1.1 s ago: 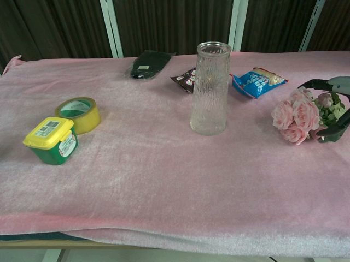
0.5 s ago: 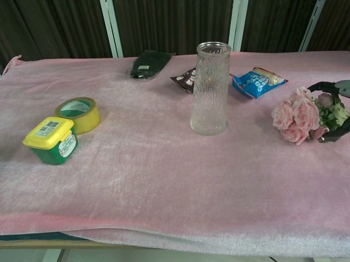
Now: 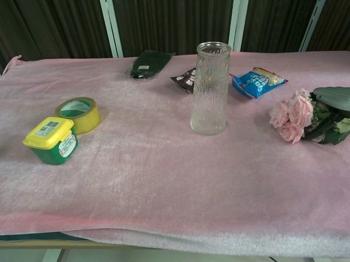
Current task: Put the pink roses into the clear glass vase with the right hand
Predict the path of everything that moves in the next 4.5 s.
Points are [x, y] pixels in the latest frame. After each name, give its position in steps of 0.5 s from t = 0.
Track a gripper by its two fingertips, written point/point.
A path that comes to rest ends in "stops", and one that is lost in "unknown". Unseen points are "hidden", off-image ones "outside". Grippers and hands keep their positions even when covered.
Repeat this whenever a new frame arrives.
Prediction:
pink rose bouquet: [311, 117] [322, 66] [328, 14] [293, 12] [238, 15] [203, 12] [192, 14] [199, 24] [207, 26] [211, 28]
right black gripper: [305, 98]/[302, 138] [317, 54]/[314, 82] [322, 2]/[318, 22] outside outside outside outside [188, 5]/[181, 14] [228, 6]/[219, 26] [271, 2]/[261, 29]

